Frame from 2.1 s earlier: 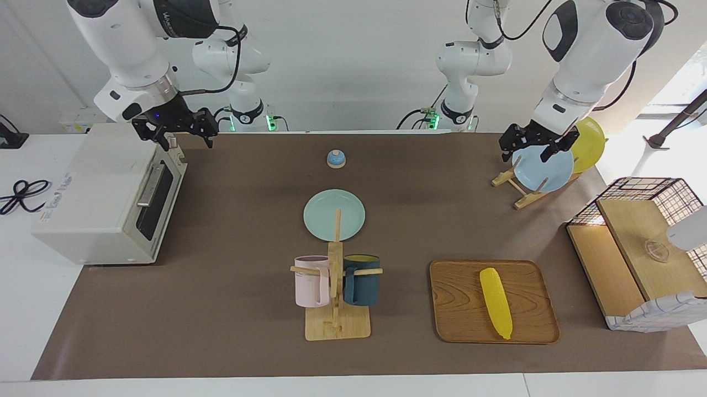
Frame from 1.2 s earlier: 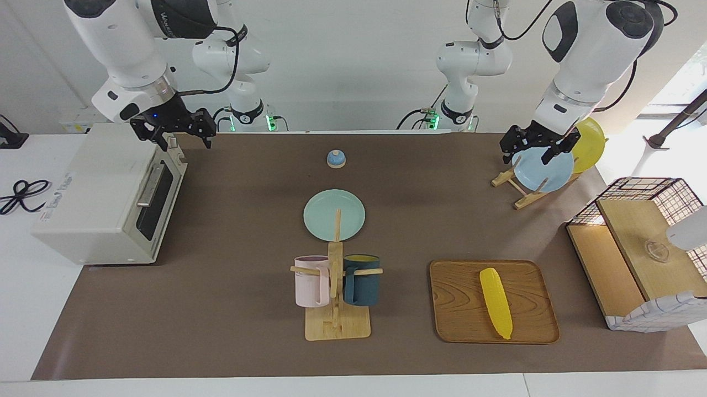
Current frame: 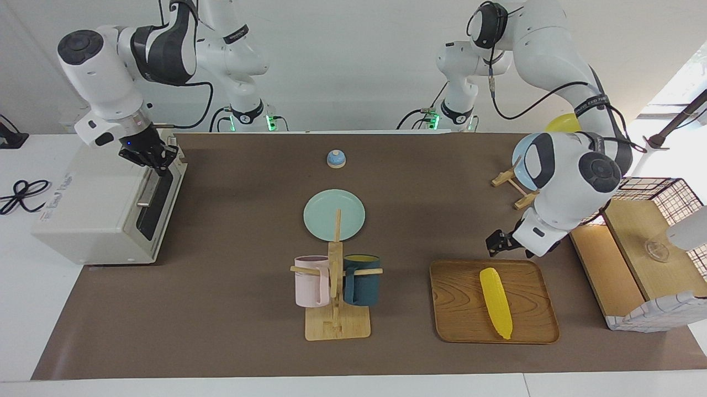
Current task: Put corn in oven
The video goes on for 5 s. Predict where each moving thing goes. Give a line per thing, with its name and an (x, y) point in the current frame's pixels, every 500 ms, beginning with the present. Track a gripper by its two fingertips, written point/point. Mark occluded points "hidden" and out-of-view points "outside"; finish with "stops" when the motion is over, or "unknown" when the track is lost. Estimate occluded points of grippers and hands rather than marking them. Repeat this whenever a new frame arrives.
yellow corn cob: (496, 302) (496, 302) (496, 302) (495, 302) (493, 291) (470, 249) (412, 218) (368, 210) (344, 210) (337, 213) (337, 213)
glass oven door: (158, 201) (158, 201) (158, 201) (159, 201) (165, 203) (176, 208) (185, 213) (191, 216) stops
robot's left gripper: (494, 256)/(528, 256) (485, 285)/(518, 285) (479, 294)/(511, 295) (482, 298)/(504, 299) (481, 293)/(500, 293) (464, 240)/(483, 239) (396, 210)/(415, 209) (352, 200)/(369, 201) (331, 208)/(348, 210) (328, 209)/(344, 211) (342, 208)/(371, 211)
robot's right gripper: (162, 174)/(162, 174) (151, 180)/(151, 180) (151, 181)/(151, 181) (155, 181)/(155, 181) (177, 185)/(178, 185) (199, 194)/(200, 194) (219, 209)/(220, 209) (223, 212)/(223, 212) (226, 211)/(226, 211) (240, 206)/(240, 206) (237, 202)/(251, 203)

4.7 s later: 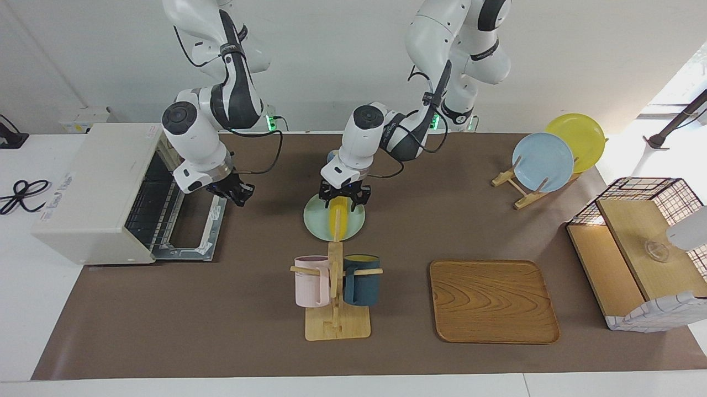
yellow corn cob: (337, 213) (337, 213) (337, 213) (337, 213) (337, 213) (337, 213) (321, 212) (274, 205) (204, 196) (155, 199) (154, 198)
light green plate: (334, 215) (334, 215) (334, 215) (334, 215) (334, 215) (334, 215) (321, 214) (274, 207) (207, 196) (159, 201) (158, 200)
robot's left gripper: (327, 209)/(350, 212) (382, 203)/(413, 206) (461, 211)/(494, 209) (502, 197)/(535, 196) (502, 173)/(535, 172) (506, 167)/(540, 166) (515, 156)/(551, 157) stops
robot's right gripper: (240, 204)/(242, 205) (256, 194)/(273, 194) (325, 183)/(340, 183) (358, 202)/(371, 202) (359, 211)/(371, 211) (359, 213)/(367, 213) (350, 213)/(351, 213) (312, 206)/(313, 206) (237, 195)/(239, 195) (187, 203)/(188, 203) (185, 202)/(186, 202)

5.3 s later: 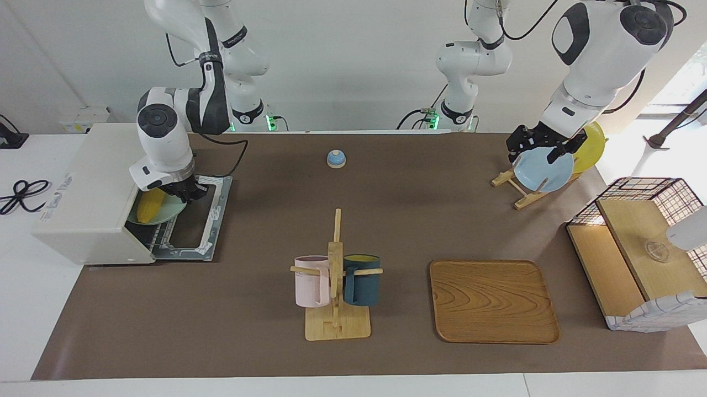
yellow corn cob: (155, 197) (156, 197) (157, 196) (157, 196) (157, 196) (157, 196) (157, 196) (157, 196) (151, 194) (143, 193) (131, 193)
light green plate: (158, 198) (158, 198) (159, 198) (159, 198) (159, 198) (159, 198) (159, 198) (159, 198) (153, 197) (143, 196) (130, 196)
glass oven door: (193, 217) (193, 217) (193, 217) (193, 217) (193, 217) (193, 217) (193, 217) (193, 217) (189, 214) (176, 207) (164, 202)
robot's right gripper: (184, 201)/(188, 202) (183, 201)/(189, 202) (182, 202)/(193, 204) (215, 206)/(215, 206) (228, 216)/(229, 216) (232, 221)/(232, 221) (227, 221)/(227, 221) (225, 220)/(225, 220) (220, 215)/(220, 215) (198, 202)/(198, 202) (170, 191)/(170, 191)

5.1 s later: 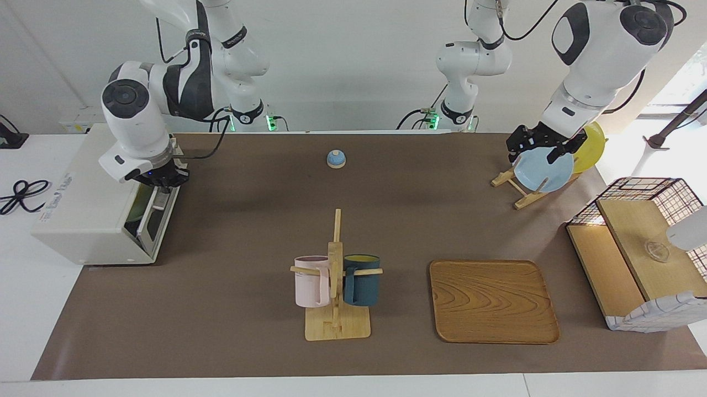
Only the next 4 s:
robot's right gripper: (166, 190)/(166, 190) (155, 187)/(156, 187) (151, 176)/(156, 176) (173, 164)/(191, 162) (163, 163)/(203, 160) (171, 163)/(211, 161) (168, 164)/(209, 162) (162, 161)/(203, 159) (162, 157)/(203, 156)

